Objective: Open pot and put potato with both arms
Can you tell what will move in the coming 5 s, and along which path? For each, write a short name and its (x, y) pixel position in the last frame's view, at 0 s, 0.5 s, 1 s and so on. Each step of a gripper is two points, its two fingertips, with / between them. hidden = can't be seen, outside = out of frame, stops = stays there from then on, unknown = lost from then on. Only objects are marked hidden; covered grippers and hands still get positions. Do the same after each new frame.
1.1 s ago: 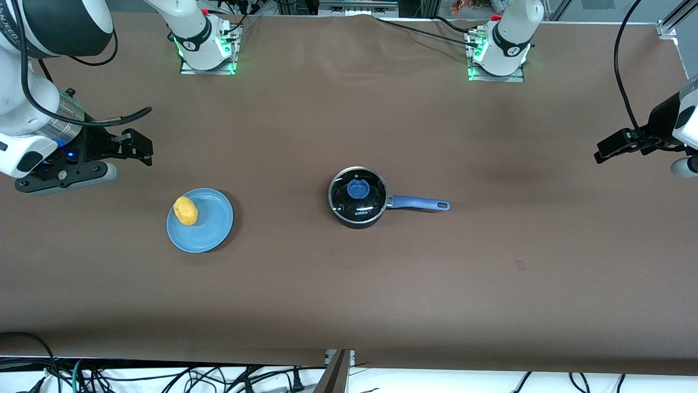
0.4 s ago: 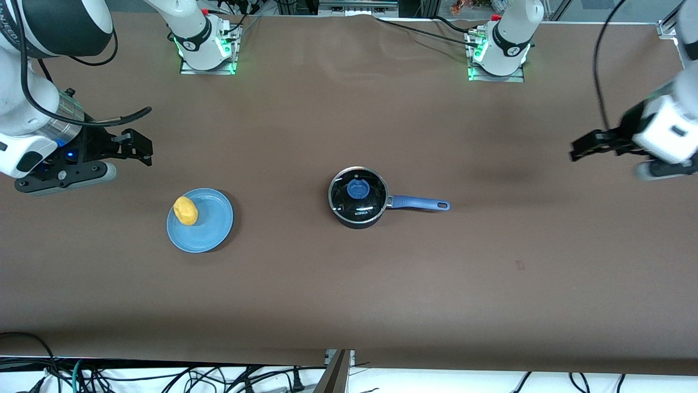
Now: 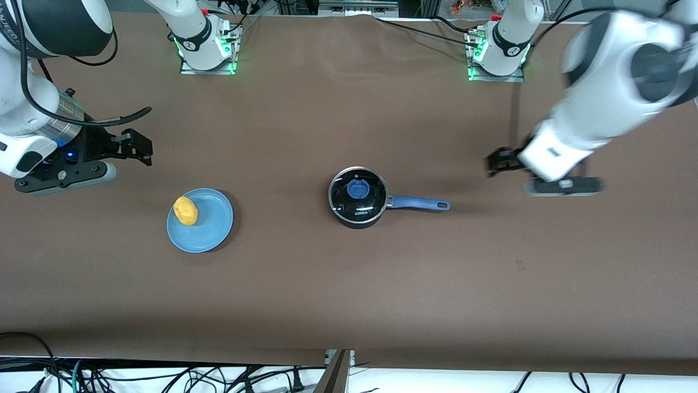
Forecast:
glass lid with blue knob: (358, 194) (358, 194) (358, 194) (358, 194) (358, 194) (358, 194) (359, 195) (379, 202) (456, 227) (529, 230) (558, 228)
robot's left gripper: (492, 173)/(531, 172) (402, 191)/(435, 186) (354, 190)/(386, 187) (340, 190)/(372, 189) (342, 193)/(373, 193) (345, 195)/(368, 195) (347, 196)/(368, 196) (361, 198)/(384, 198) (447, 228)/(471, 229) (535, 235)/(557, 235) (563, 232)/(582, 228)
robot's right gripper: (103, 172)/(148, 162) (103, 172)/(148, 162) (102, 172)/(147, 162) (102, 172)/(147, 163) (102, 172)/(147, 163) (102, 172)/(147, 163) (102, 172)/(147, 163) (102, 172)/(147, 163) (101, 170)/(145, 161) (133, 197)/(171, 188) (164, 221)/(195, 210)

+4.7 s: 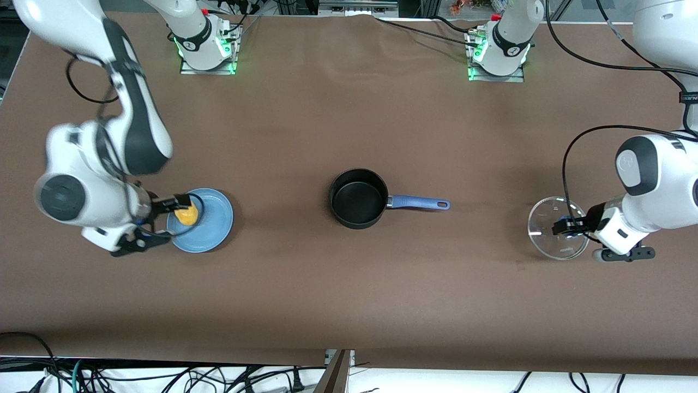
yellow potato: (185, 211) (185, 211) (185, 211) (185, 211) (199, 210) (215, 209) (231, 209) (330, 194) (353, 205) (367, 208) (367, 199)
robot's left gripper: (555, 232)/(576, 231) (562, 232)/(579, 228) (557, 234)/(579, 229) (585, 225)/(617, 222) (618, 182)/(658, 183) (601, 167)/(643, 164) stops
robot's right gripper: (150, 215)/(185, 205) (164, 219)/(193, 208) (160, 220)/(188, 208) (165, 220)/(193, 208) (172, 219)/(199, 207) (179, 217)/(196, 210) (225, 211)/(244, 210) (322, 194)/(341, 199) (348, 190)/(370, 198) (296, 203)/(325, 215) (186, 178)/(223, 180)

